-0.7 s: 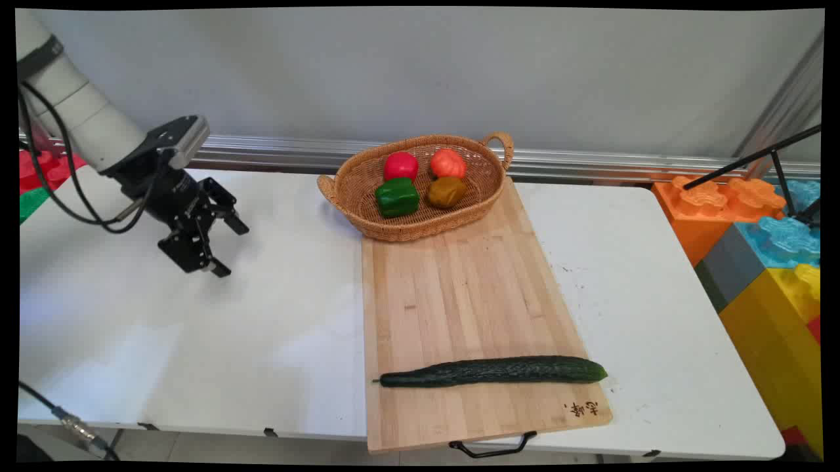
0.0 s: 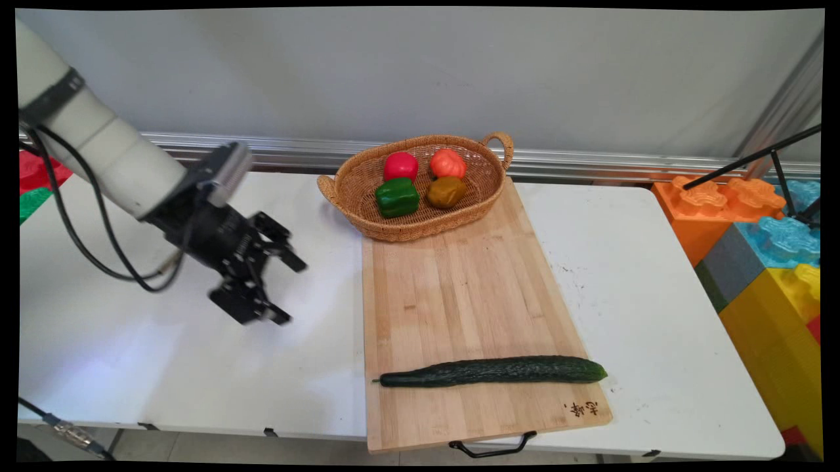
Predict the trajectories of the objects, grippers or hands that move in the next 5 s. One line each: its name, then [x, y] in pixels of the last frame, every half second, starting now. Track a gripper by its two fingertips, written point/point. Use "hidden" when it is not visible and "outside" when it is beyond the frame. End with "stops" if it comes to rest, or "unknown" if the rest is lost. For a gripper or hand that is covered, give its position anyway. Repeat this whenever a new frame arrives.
dark green cucumber: [495, 371] [495, 371] [495, 371] [495, 371] [495, 371] [496, 374] [499, 346] [506, 291] [512, 235] [498, 194] [470, 163]
black robot gripper: [287, 320]/[304, 267] [370, 351]/[381, 293] [453, 383]/[458, 319] [495, 396]/[490, 335] [508, 404]/[499, 344] [508, 396]/[502, 358] [510, 360]/[506, 336] [518, 304]/[512, 280] [525, 247]/[519, 224] [511, 204]/[505, 184] [483, 170]/[478, 153]

